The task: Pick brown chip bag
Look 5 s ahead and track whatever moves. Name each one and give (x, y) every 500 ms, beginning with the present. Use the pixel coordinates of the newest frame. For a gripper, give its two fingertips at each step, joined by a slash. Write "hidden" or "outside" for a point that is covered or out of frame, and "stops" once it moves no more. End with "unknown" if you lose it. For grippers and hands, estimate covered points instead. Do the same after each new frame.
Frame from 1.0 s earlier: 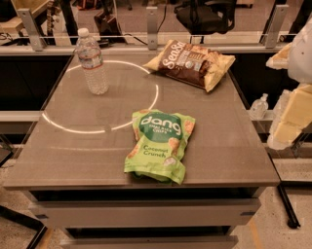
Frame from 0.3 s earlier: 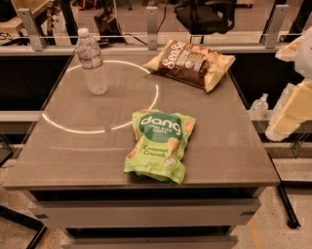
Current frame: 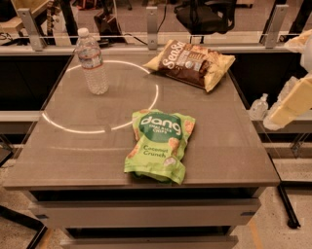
robot gripper: (268, 125)/(280, 97) (260, 111)/(275, 88) (250, 94)/(264, 79) (241, 86)/(255, 71) (234, 79)/(245, 67) (234, 78)/(245, 66) (228, 77)/(239, 65) (220, 77)/(231, 63) (214, 79)/(223, 62) (205, 81)/(216, 62) (199, 83)/(210, 62)

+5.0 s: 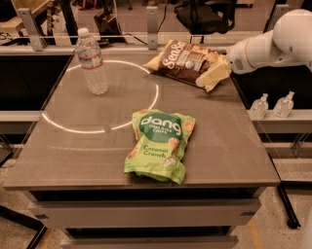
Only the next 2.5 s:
brown chip bag: (191, 65) (191, 65) (189, 65) (187, 62) (186, 60) (182, 52)
robot gripper: (199, 83)/(210, 62) (194, 85)/(206, 61) (192, 85)/(203, 60) (193, 79)/(201, 61) (195, 74)/(201, 61) (195, 63)/(201, 53)

